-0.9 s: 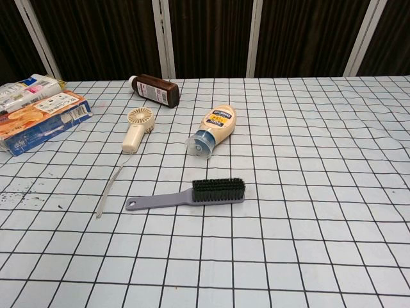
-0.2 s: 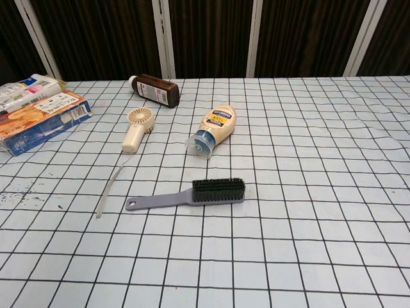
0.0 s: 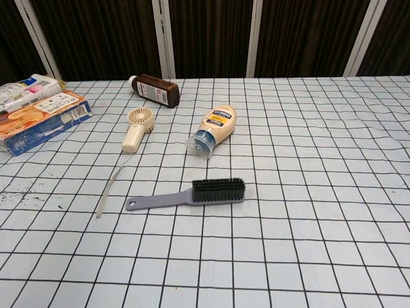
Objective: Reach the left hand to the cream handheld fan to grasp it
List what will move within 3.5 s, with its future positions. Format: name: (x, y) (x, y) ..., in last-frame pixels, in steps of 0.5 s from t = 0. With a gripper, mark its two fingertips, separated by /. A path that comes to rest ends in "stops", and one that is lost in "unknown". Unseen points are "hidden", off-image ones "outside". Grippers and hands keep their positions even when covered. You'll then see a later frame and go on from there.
left gripper: outside outside (89, 113)/(61, 145) (123, 119)/(102, 148) (130, 120)/(111, 148) (136, 123)/(117, 152) stops

